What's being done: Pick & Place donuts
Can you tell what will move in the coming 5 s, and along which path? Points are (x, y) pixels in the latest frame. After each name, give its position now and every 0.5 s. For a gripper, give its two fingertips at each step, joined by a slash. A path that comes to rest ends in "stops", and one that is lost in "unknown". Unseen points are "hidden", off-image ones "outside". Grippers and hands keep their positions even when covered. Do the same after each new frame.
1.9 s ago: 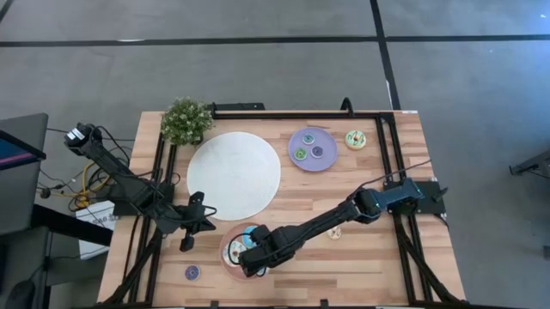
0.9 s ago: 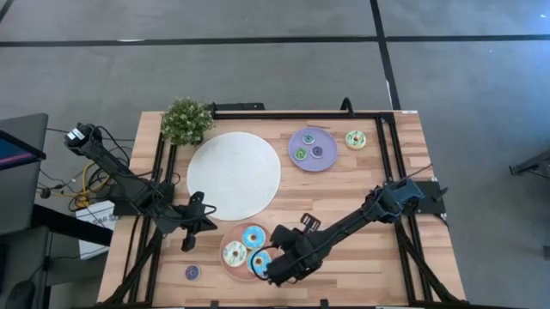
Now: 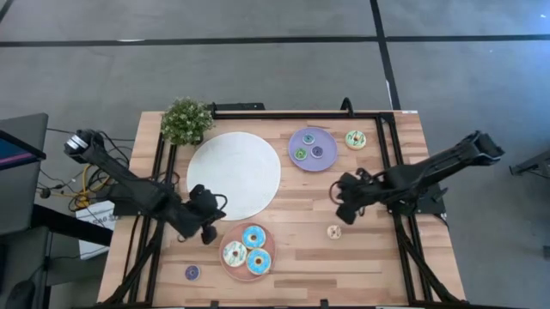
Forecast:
robot's left gripper: (227, 215)/(227, 215) (204, 227)/(204, 227) (200, 239)/(205, 244) (191, 250)/(199, 262) (191, 258)/(199, 271) (192, 263)/(201, 274) (191, 262)/(200, 274) (189, 264)/(200, 279) (188, 267)/(197, 278) (190, 266)/(198, 276) (207, 245)/(217, 254)
robot's right gripper: (338, 196)/(338, 196) (345, 191)/(345, 191) (344, 193)/(344, 193) (344, 203)/(344, 203) (348, 216)/(348, 216) (348, 217)/(348, 217) stops

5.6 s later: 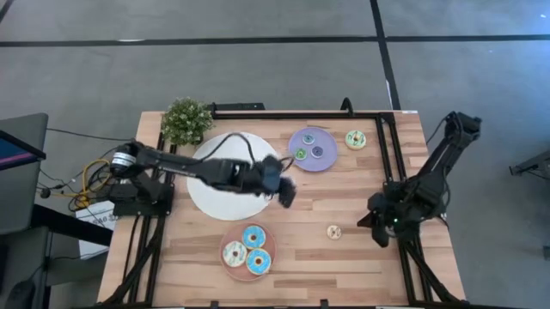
robot's left gripper: (286, 180)/(295, 187) (321, 148)/(329, 156) (326, 138)/(333, 144) (320, 132)/(327, 139) (319, 135)/(326, 142) (318, 134)/(326, 144) (328, 147)/(331, 152) (328, 222)/(328, 222) (307, 230)/(307, 230) (262, 219)/(262, 219) (241, 206)/(241, 206)
robot's right gripper: (357, 224)/(357, 224) (357, 220)/(357, 220) (351, 206)/(351, 206) (348, 196)/(348, 196) (348, 193)/(348, 193) (347, 193)/(347, 193) (348, 198)/(348, 198) (352, 211)/(352, 211) (347, 208)/(347, 208) (342, 198)/(342, 198) (342, 163)/(344, 163)

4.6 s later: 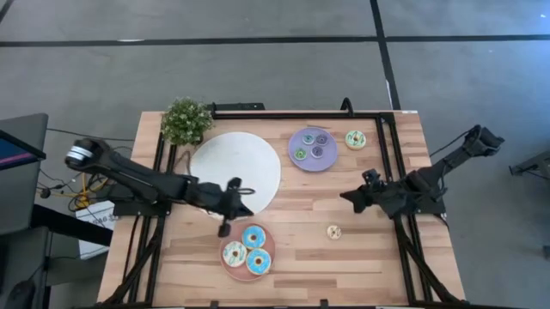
large green striped donut: (356, 139) (356, 139) (356, 139) (356, 139) (356, 139) (356, 140) (354, 143) (351, 145) (350, 146) stops
robot's left gripper: (255, 214)/(255, 214) (241, 202)/(241, 202) (235, 181)/(235, 181) (235, 179)/(235, 179) (235, 179)/(235, 179) (235, 180)/(235, 180) (235, 181)/(235, 181) stops
robot's right gripper: (341, 195)/(341, 195) (343, 157)/(345, 157) (353, 129)/(363, 128) (356, 136)/(367, 136) (357, 136)/(367, 136) (358, 139)/(368, 138) (354, 146)/(363, 145) (352, 146)/(361, 146) (349, 146)/(362, 147) (349, 149)/(358, 149) (351, 149)/(357, 149)

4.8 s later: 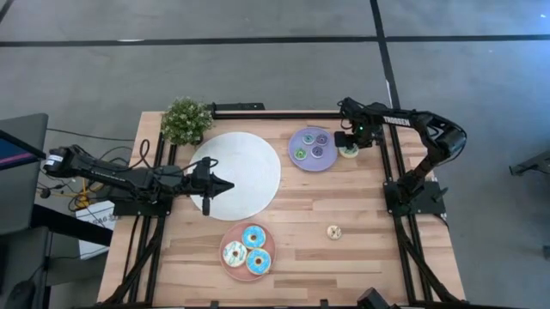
large green striped donut: (349, 149) (349, 151) (352, 149) (314, 181) (277, 213) (249, 239) (247, 244) stops
robot's left gripper: (235, 185)/(235, 185) (235, 184)/(235, 184) (235, 184)/(235, 184) (235, 184)/(235, 184) (235, 188)/(235, 188) (231, 187)/(231, 187) (225, 184)/(225, 184) (224, 185)/(224, 185) (224, 184)/(224, 184) (221, 181)/(221, 181) (222, 177)/(222, 177)
robot's right gripper: (351, 149)/(357, 149) (351, 151)/(357, 151) (354, 149)/(360, 149) (337, 165)/(342, 165) (287, 208)/(292, 207) (253, 239)/(258, 235) (250, 249)/(255, 245) (250, 246)/(258, 240) (250, 242)/(259, 232) (285, 214)/(290, 208) (309, 194)/(311, 192)

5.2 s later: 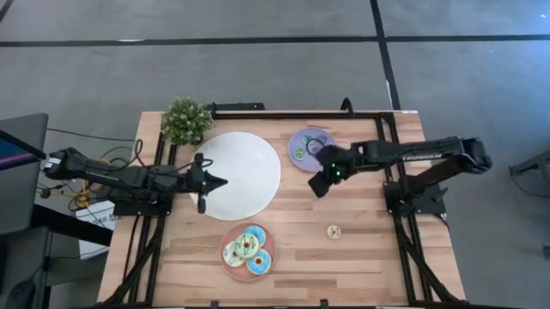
robot's left gripper: (228, 181)/(228, 181) (234, 171)/(234, 171) (220, 165)/(220, 165) (216, 179)/(216, 179) stops
robot's right gripper: (313, 184)/(316, 182) (312, 165)/(315, 163) (314, 161)/(316, 159) (310, 157)/(312, 155) (310, 159)/(312, 157) (311, 158)/(313, 157) (305, 154)/(307, 153) (324, 188)/(327, 187) (330, 213)/(337, 211) (327, 232)/(341, 228) (325, 236)/(340, 232)

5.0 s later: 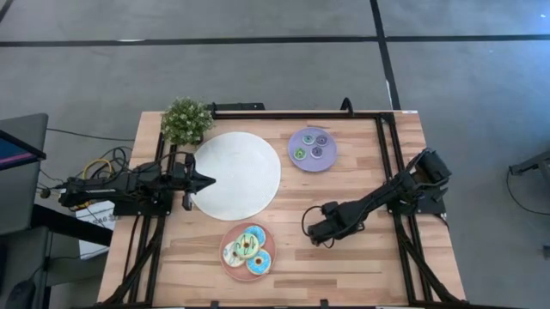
purple plate: (313, 149) (313, 149) (313, 149) (313, 149) (313, 149) (313, 149) (308, 152) (303, 155) stops
robot's right gripper: (325, 236)/(340, 232) (325, 235)/(339, 232) (326, 235)/(337, 232) (327, 233)/(336, 230) (317, 189)/(326, 186) (325, 160)/(333, 157) (323, 159)/(331, 155) (314, 158)/(321, 154) (316, 164)/(322, 159) stops

